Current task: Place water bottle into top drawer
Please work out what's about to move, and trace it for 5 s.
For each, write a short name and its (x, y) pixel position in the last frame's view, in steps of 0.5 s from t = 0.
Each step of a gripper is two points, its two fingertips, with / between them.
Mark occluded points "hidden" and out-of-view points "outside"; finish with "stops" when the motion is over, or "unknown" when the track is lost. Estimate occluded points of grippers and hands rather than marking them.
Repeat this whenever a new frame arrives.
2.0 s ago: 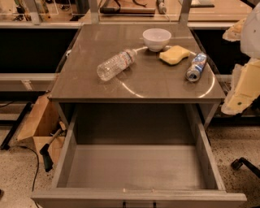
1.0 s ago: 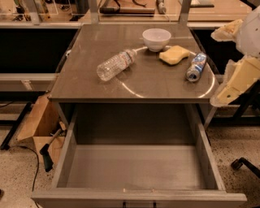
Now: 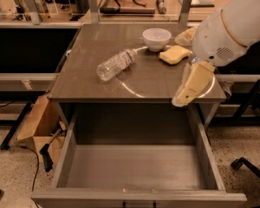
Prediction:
robot gripper: (176, 40)/(177, 103) (164, 46)/(161, 105) (165, 46)/(156, 105) (163, 42)/(158, 102) (154, 35)/(159, 94) (139, 31)/(158, 86) (129, 31)/(159, 83) (124, 29)/(161, 79) (122, 26)/(159, 75) (125, 23)/(157, 71) (125, 22)/(154, 69)

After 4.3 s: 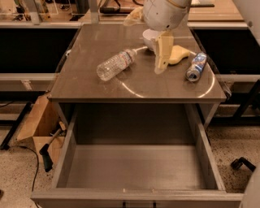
robot gripper: (125, 24)/(158, 72) (125, 22)/(155, 70) (122, 22)/(149, 70) (116, 22)/(141, 69) (107, 20)/(131, 66) (100, 27)/(124, 69) (95, 40)/(119, 76) (96, 47)/(117, 80) (97, 51)/(115, 79) (100, 58)/(111, 75) (100, 59)/(109, 73)

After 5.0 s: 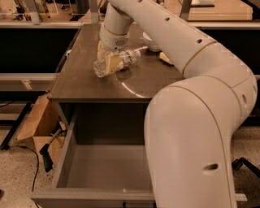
clear plastic water bottle: (115, 63) (116, 63) (118, 59) (120, 53) (124, 58) (128, 69) (134, 80) (139, 93) (140, 106) (143, 122) (146, 137)
robot gripper: (100, 59)/(109, 73) (101, 59)/(110, 73) (102, 54)/(113, 68) (104, 48)/(117, 62) (107, 52)/(122, 68) (111, 61)/(127, 80) (117, 71)/(131, 93) (121, 82)/(133, 107) (122, 94)/(132, 121) (126, 110)/(135, 138) (129, 125)/(139, 154)

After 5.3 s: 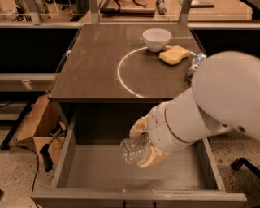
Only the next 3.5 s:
clear plastic water bottle: (147, 147) (150, 155) (151, 159) (148, 159) (147, 160) (145, 162) stops
robot gripper: (132, 135)/(141, 166) (134, 144)/(141, 173) (136, 149)/(141, 176) (134, 149)/(139, 175) (132, 151)/(137, 176) (131, 153)/(135, 176) stops

